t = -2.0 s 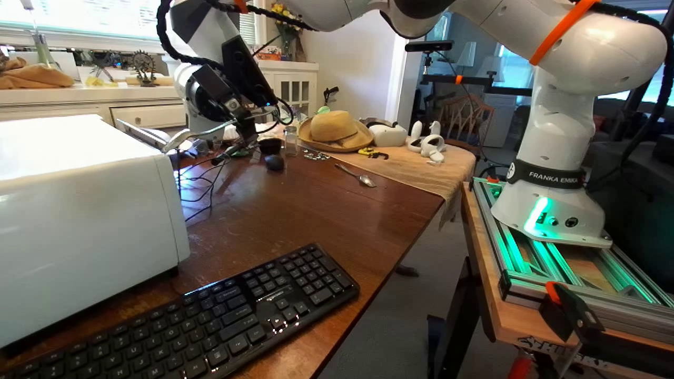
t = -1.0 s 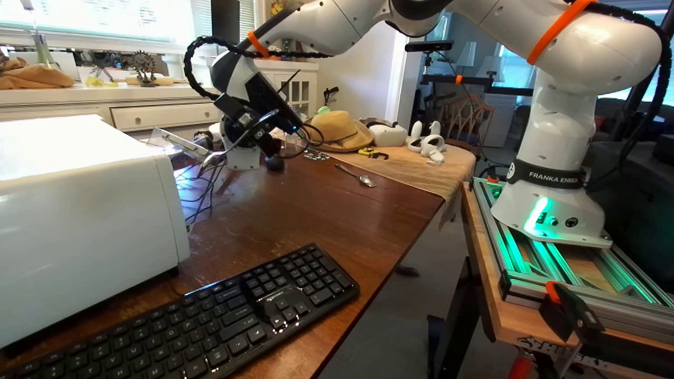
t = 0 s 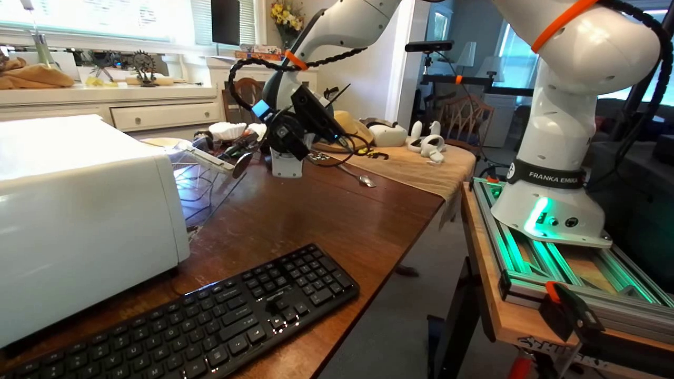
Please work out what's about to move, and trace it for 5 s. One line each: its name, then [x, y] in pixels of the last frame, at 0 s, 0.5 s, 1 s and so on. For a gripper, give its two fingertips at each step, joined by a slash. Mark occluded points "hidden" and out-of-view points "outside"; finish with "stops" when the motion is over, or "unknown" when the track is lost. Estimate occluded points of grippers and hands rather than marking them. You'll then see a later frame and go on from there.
metal spoon: [258, 145] [247, 142] [236, 147] [240, 152] [235, 160] [238, 157] [241, 150] [241, 137] [252, 139] [275, 151] [293, 153]
glass toaster oven door: [185, 186] [185, 186] [185, 186] [190, 190] [198, 205] stops
gripper: [277, 126]/[275, 123] [262, 119]/[260, 117] [253, 125]/[251, 123] [254, 128]/[252, 126] [237, 137]/[235, 136] [243, 139]/[241, 138] [234, 149]/[232, 147] [229, 142]/[227, 140] [240, 143]/[238, 142] [274, 161]/[272, 161] [296, 155]/[295, 155]

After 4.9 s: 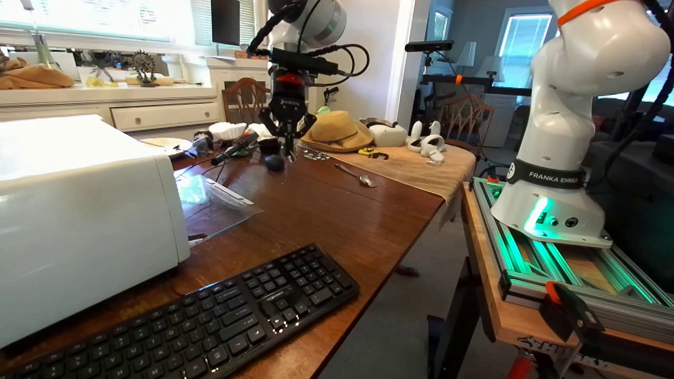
metal spoon: [290, 154] [303, 151] [313, 153] [312, 153] [309, 153] [304, 154] [294, 157] [284, 164] [278, 168] [273, 172] [271, 171]
gripper: [291, 156]/[289, 156] [313, 157]/[312, 157] [327, 162]/[326, 162] [336, 155]/[335, 155] [319, 160]/[318, 161] [319, 160]/[318, 160] [309, 162]/[308, 162] [301, 173]/[300, 173] [295, 176]/[294, 176] [291, 178]/[290, 178] [289, 178]/[288, 178]

